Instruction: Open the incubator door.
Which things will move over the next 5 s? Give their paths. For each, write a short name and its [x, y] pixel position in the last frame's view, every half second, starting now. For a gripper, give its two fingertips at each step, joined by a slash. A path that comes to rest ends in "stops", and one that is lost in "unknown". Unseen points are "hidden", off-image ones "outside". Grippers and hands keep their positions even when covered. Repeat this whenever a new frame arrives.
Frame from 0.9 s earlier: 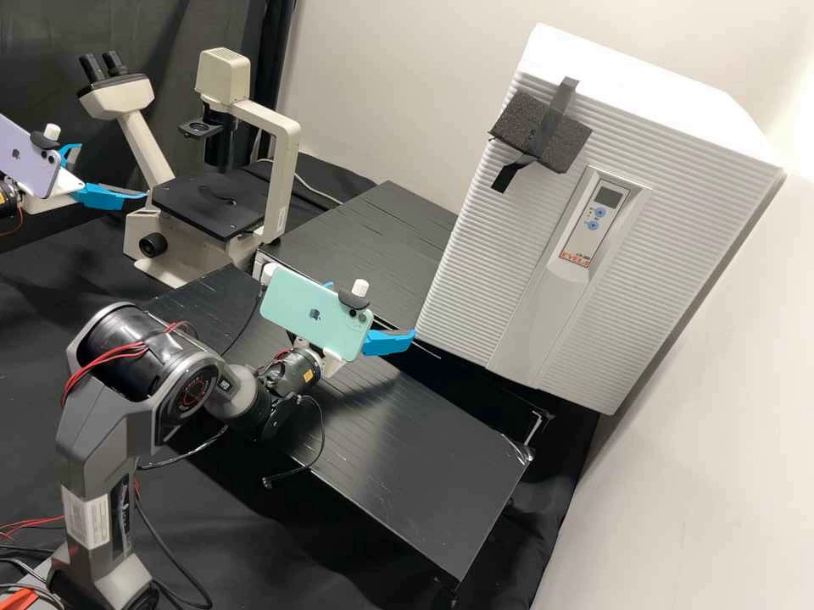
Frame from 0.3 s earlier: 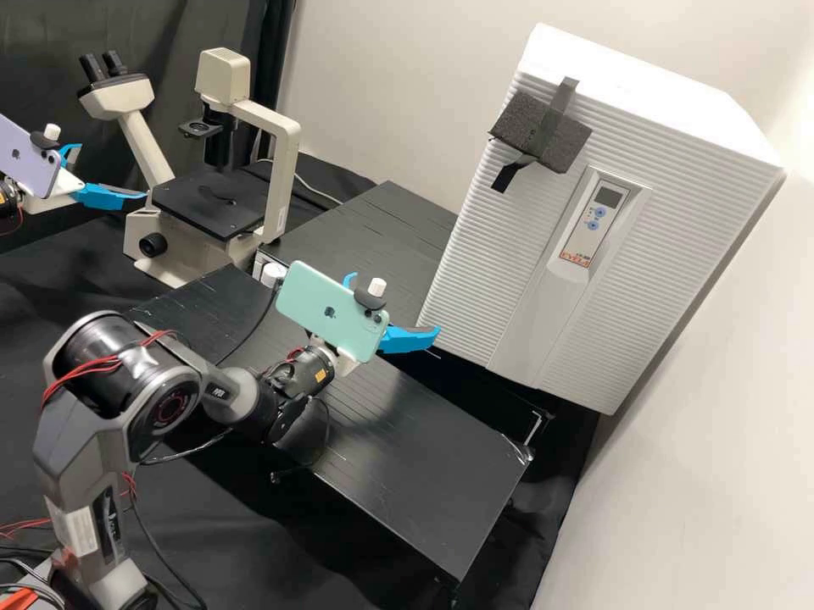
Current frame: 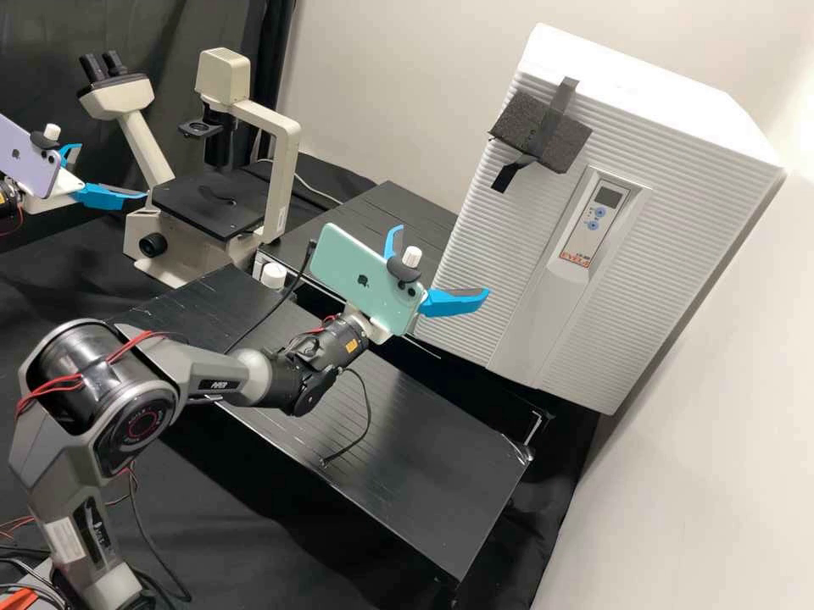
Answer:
robot's right gripper: [481, 298]/[396, 235] [521, 290]/[444, 218] [523, 257]/[441, 190] [515, 253]/[465, 211] [522, 260]/[473, 217] [514, 257]/[466, 217] [511, 257]/[462, 216] [511, 256]/[461, 215] [514, 266]/[463, 224] [515, 288]/[462, 243] [532, 330]/[449, 255]

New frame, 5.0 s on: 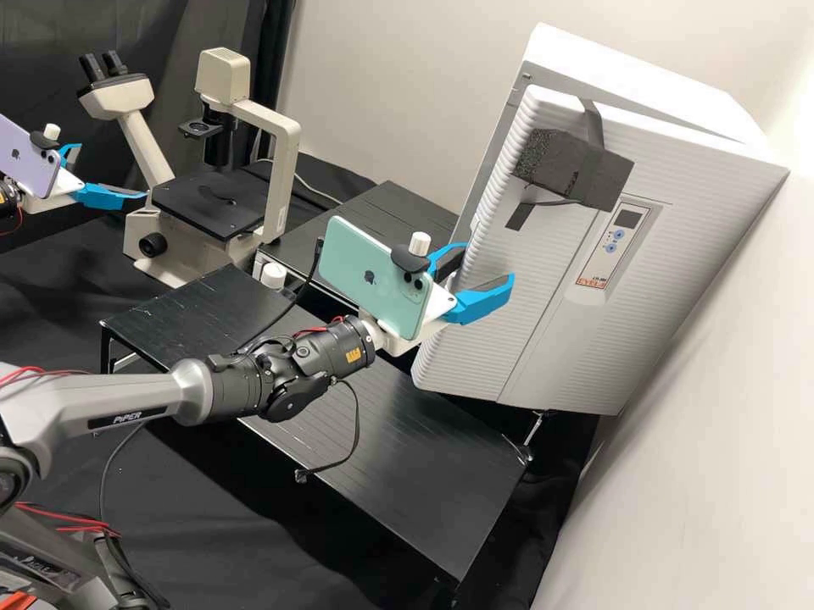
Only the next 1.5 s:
white ribbed incubator door: [590, 259] [595, 268] [614, 292] [615, 294]
robot's right gripper: [532, 330]/[449, 255] [546, 363]/[468, 280] [545, 446]/[500, 320] [528, 437]/[491, 306]

